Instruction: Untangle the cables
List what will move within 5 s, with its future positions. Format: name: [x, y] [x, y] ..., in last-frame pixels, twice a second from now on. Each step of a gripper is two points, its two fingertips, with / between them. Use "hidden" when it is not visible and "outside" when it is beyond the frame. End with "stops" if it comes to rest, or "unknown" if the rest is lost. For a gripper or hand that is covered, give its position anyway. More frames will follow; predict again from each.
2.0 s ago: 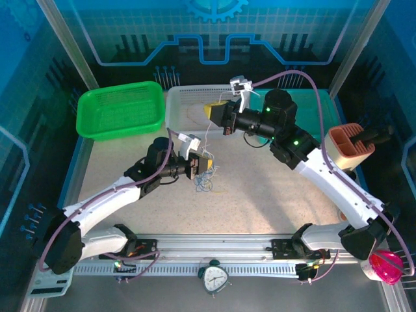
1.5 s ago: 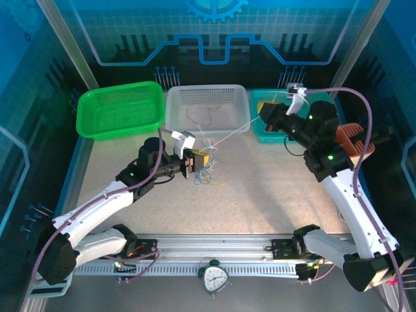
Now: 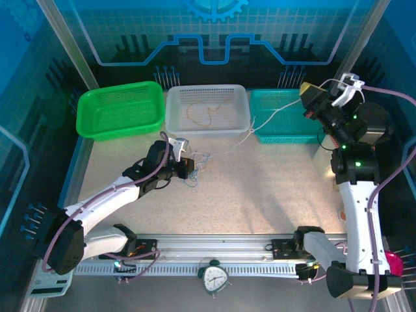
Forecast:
white cable: [277, 111] [264, 116] [252, 120] [243, 119] [236, 119] [243, 115] [263, 106] [269, 104] [257, 108] [241, 109] [250, 96]
white cable: [209, 157] [227, 158] [240, 159] [235, 160] [231, 160] [227, 161] [220, 167] [227, 177] [246, 188] stops
yellow cable: [196, 165] [206, 168] [214, 170] stops
blue cable: [194, 172] [206, 178] [216, 182] stops
coiled white cable: [196, 168] [208, 174] [218, 179] stops
robot's left gripper: [194, 163]/[194, 163] [190, 154]/[204, 158] [201, 155]/[213, 162] [215, 158]/[225, 165] [229, 158]/[236, 164] [234, 154]/[234, 154] [222, 165]/[222, 165] [210, 165]/[214, 167] [192, 148]/[208, 154] [177, 139]/[198, 141] [176, 138]/[196, 140]
robot's right gripper: [304, 84]/[304, 85] [267, 98]/[268, 98] [254, 102]/[255, 102] [244, 100]/[244, 100] [235, 101]/[235, 101] [236, 100]/[237, 99] [281, 79]/[281, 80] [281, 81]/[281, 81] [273, 82]/[274, 82] [251, 83]/[252, 83] [261, 69]/[262, 70]

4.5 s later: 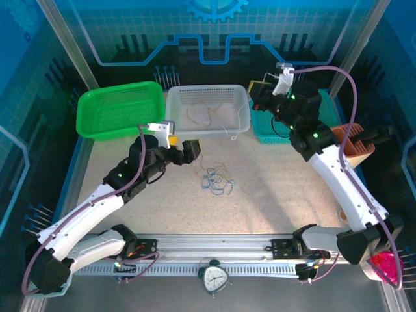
white cable: [241, 109] [250, 96] [260, 105] [270, 114] stops
white cable: [249, 187] [249, 187] [249, 187] [249, 187] [249, 187] [249, 187] [249, 187] [249, 187] [247, 184] [244, 182] [234, 154]
robot's left gripper: [178, 139]/[198, 141] [176, 138]/[196, 140] [177, 139]/[198, 140] [178, 138]/[199, 139] [180, 139]/[200, 140] [181, 141]/[201, 142] [182, 145]/[202, 146] [183, 146]/[203, 146] stops
robot's right gripper: [252, 83]/[252, 84] [260, 69]/[261, 70] [282, 78]/[282, 78] [275, 101]/[280, 103] [275, 101]/[291, 108] [258, 115]/[275, 120] [257, 172]/[273, 175] [256, 187]/[265, 190] [253, 186]/[259, 188] [254, 178]/[254, 178] [240, 115]/[240, 115]

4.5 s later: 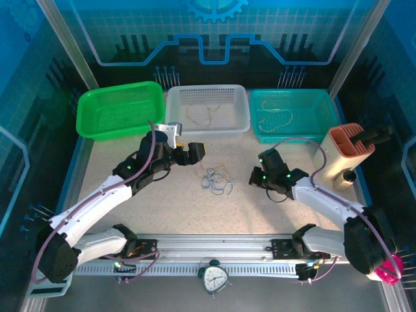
white cable: [244, 182] [234, 154] [224, 126] [218, 103] [213, 99] [238, 94] [271, 89] [276, 105] [269, 116] stops
blue cable: [216, 181] [217, 177] [218, 173] [218, 175] stops
robot's left gripper: [183, 146]/[203, 146] [185, 147]/[205, 148] [188, 143]/[206, 145] [191, 136]/[210, 139] [193, 130]/[212, 134] [193, 131]/[211, 135] [192, 131]/[211, 135] [190, 132]/[209, 135] stops
robot's right gripper: [253, 177]/[254, 178] [239, 114]/[240, 115] [235, 92]/[235, 92] [231, 70]/[231, 70] [235, 57]/[236, 57] [270, 54]/[271, 54] [298, 49]/[299, 49] [295, 71]/[295, 71] [281, 91]/[282, 91] [273, 107]/[283, 110] [274, 91]/[290, 97]

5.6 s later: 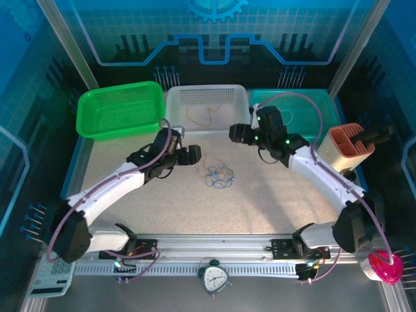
yellow cable: [211, 166] [211, 166] [211, 166] [211, 166] [212, 157] [214, 144] [217, 142] [217, 141] [218, 140] [218, 133] [219, 125]
blue cable: [219, 177] [219, 177] [219, 177] [219, 177] [217, 173] [214, 167] [213, 171] [213, 171] [213, 171] [215, 172] [217, 174]
coiled white cable: [220, 175] [220, 175] [220, 175] [220, 175] [217, 171] [214, 167] [212, 171] stops
robot's left gripper: [178, 152]/[197, 151] [190, 151]/[202, 152] [191, 153]/[201, 155] [196, 154]/[198, 154] [199, 144]/[200, 144] [206, 132]/[206, 132] [208, 134]/[208, 134] [208, 132]/[208, 132] [208, 137]/[208, 137] [200, 139]/[211, 141] [198, 132]/[214, 137]
robot's right gripper: [232, 130]/[248, 132] [233, 148]/[247, 149] [234, 151]/[249, 152] [234, 151]/[249, 152] [232, 152]/[246, 154] [229, 144]/[243, 147] [233, 147]/[243, 155] [230, 141]/[235, 150] [230, 140]/[231, 140] [236, 106]/[237, 106] [226, 88]/[226, 88]

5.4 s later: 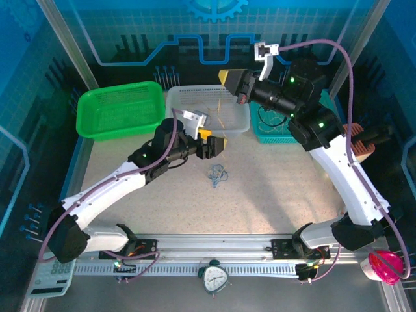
yellow cable: [220, 119] [211, 114] [202, 108] [193, 102] [189, 93] [189, 91] [190, 89] [200, 107] [200, 111] stops
robot's left gripper: [212, 133]/[225, 140] [217, 137]/[230, 142] [217, 139]/[230, 145] [190, 137]/[212, 139] [163, 139]/[186, 135] [158, 134]/[181, 128] [165, 103]/[185, 96] [196, 91]/[212, 81] [212, 100]/[229, 89] [211, 102]/[229, 91] [199, 115]/[216, 106]
robot's right gripper: [221, 74]/[221, 74] [222, 54]/[222, 54] [216, 53]/[217, 53] [209, 33]/[209, 33] [212, 27]/[213, 27] [214, 25]/[215, 25] [208, 53]/[208, 54] [204, 95]/[210, 96] [217, 112]/[229, 113] [219, 156]/[231, 155] [227, 165]/[236, 165]

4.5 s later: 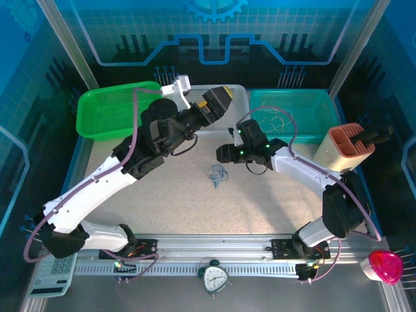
blue cable: [218, 175] [218, 175] [218, 175] [219, 174] [221, 170] [221, 161] [220, 144] [217, 150] [218, 144] stops
coiled white cable: [215, 174] [215, 174] [215, 174] [216, 173] [218, 170] [218, 162] [216, 147] [213, 153] stops
robot's left gripper: [211, 102]/[229, 91] [199, 115]/[217, 106] [182, 128]/[202, 119] [181, 132]/[201, 124] [181, 133]/[201, 124] [178, 142]/[201, 137] [176, 140]/[198, 142] [191, 133]/[208, 137] [202, 132]/[212, 136] [209, 133]/[210, 133] [211, 134]/[211, 134]
robot's right gripper: [219, 156]/[231, 155] [227, 165]/[236, 165] [227, 171]/[232, 171] [226, 173]/[231, 173] [227, 172]/[227, 172] [226, 143]/[227, 143] [225, 127]/[225, 127] [223, 131]/[224, 131] [223, 133]/[223, 133] [223, 131]/[223, 131] [226, 125]/[226, 125]

